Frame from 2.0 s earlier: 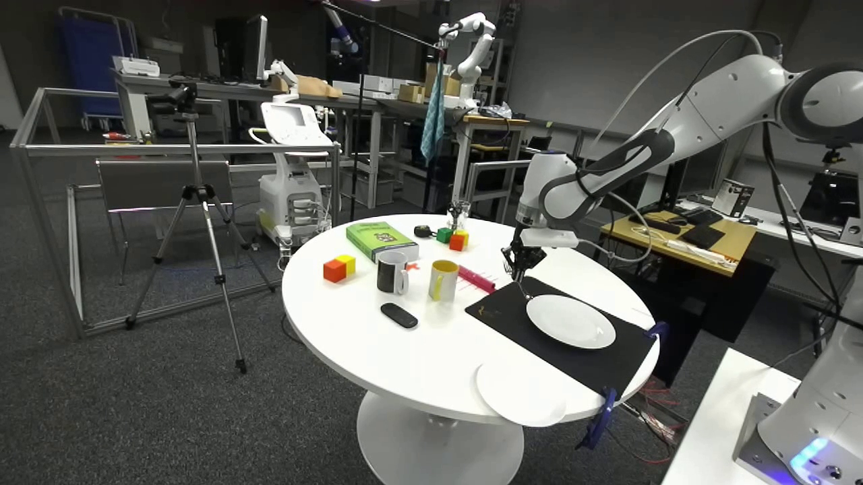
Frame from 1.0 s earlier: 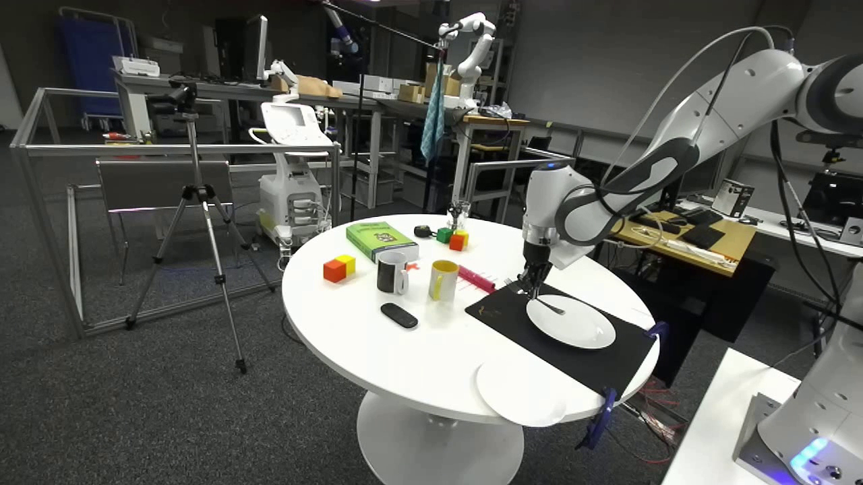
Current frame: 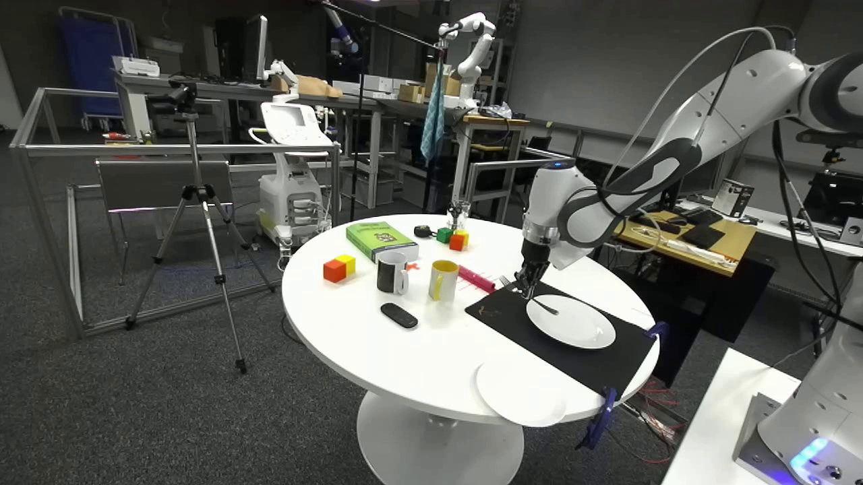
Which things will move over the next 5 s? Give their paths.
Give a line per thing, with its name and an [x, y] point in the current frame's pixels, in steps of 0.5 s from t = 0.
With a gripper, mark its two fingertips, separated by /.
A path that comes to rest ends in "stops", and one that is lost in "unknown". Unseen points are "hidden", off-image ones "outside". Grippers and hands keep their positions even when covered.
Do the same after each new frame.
metal fork: [530, 296] [529, 306] [527, 315] [527, 324] [529, 332] [529, 335] stops
gripper: [526, 296]/[524, 297] [523, 304]/[522, 305] [523, 314]/[522, 315] [523, 323]/[522, 324] [523, 332]/[522, 333] [524, 332]/[523, 333] [526, 337]/[524, 338] stops

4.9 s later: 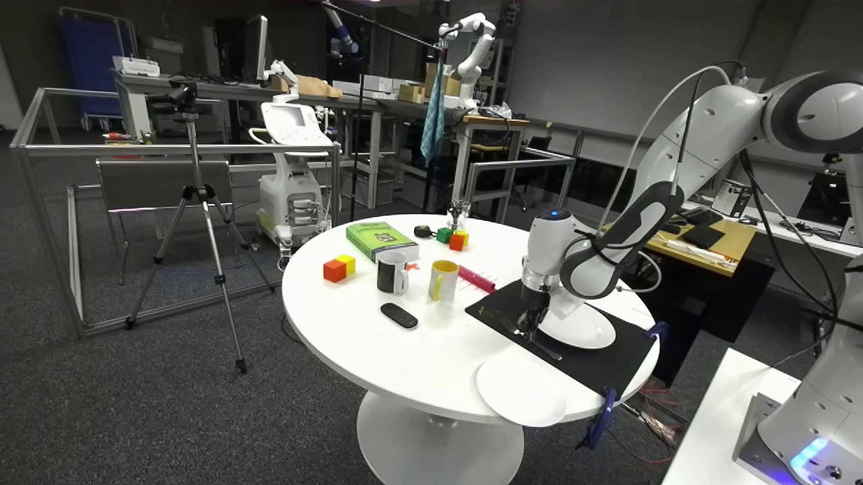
gripper: [528, 338]/[526, 339] [535, 332]/[523, 343] [537, 329]/[519, 345] [531, 318]/[515, 335] [551, 315]/[537, 334] [582, 307]/[571, 327] [587, 304]/[576, 324] [588, 306]/[576, 325] [601, 315]/[591, 332] [600, 314]/[594, 329] [614, 320]/[610, 334]

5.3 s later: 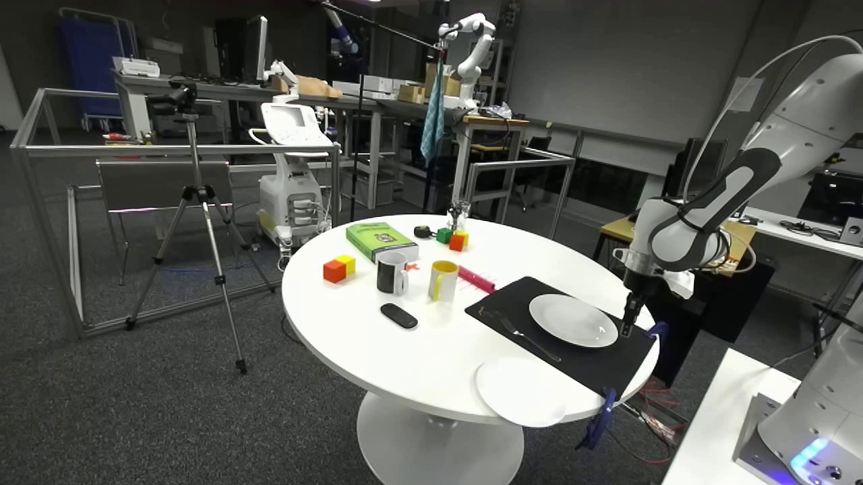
gripper: [629, 321]/[624, 335] [647, 328]/[641, 342] [644, 323]/[640, 338] [633, 321]/[629, 336] [630, 327]/[627, 342] [628, 331]/[626, 346] [624, 333]/[625, 349] [618, 331]/[622, 349] stops

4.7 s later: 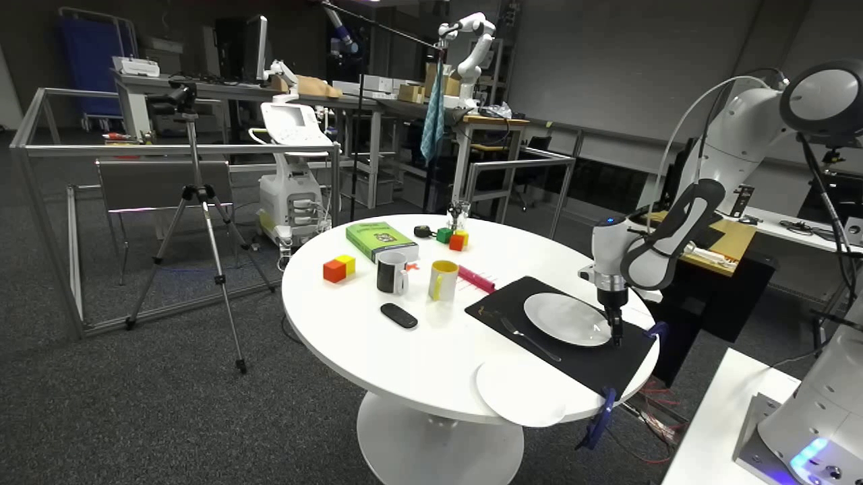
gripper: [610, 326]/[615, 345] [618, 336]/[622, 353] [617, 342]/[614, 358] [622, 344]/[610, 361] [625, 344]/[610, 360] [623, 338]/[606, 353] [616, 333]/[599, 348] [614, 333]/[598, 348] [614, 338]/[606, 354] [636, 333]/[634, 349] [643, 318]/[639, 333]

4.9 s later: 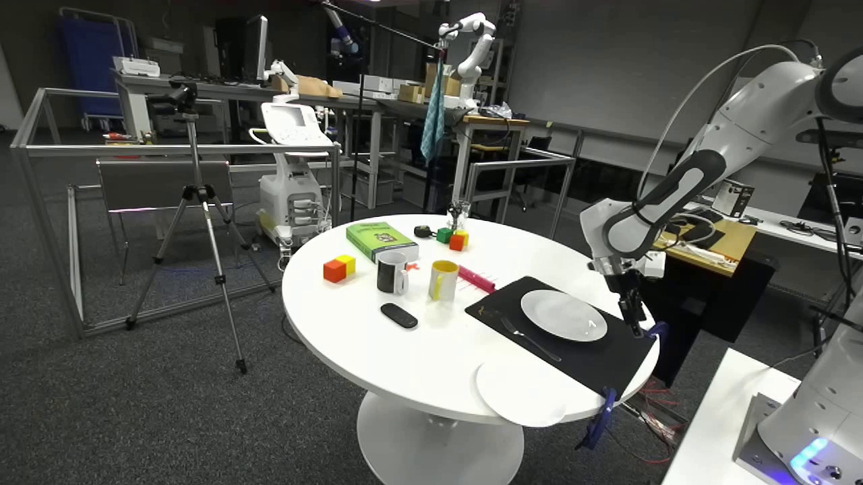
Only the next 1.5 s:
gripper: [641, 320]/[639, 336] [647, 307]/[641, 320] [640, 292]/[633, 305] [639, 266]/[629, 280]

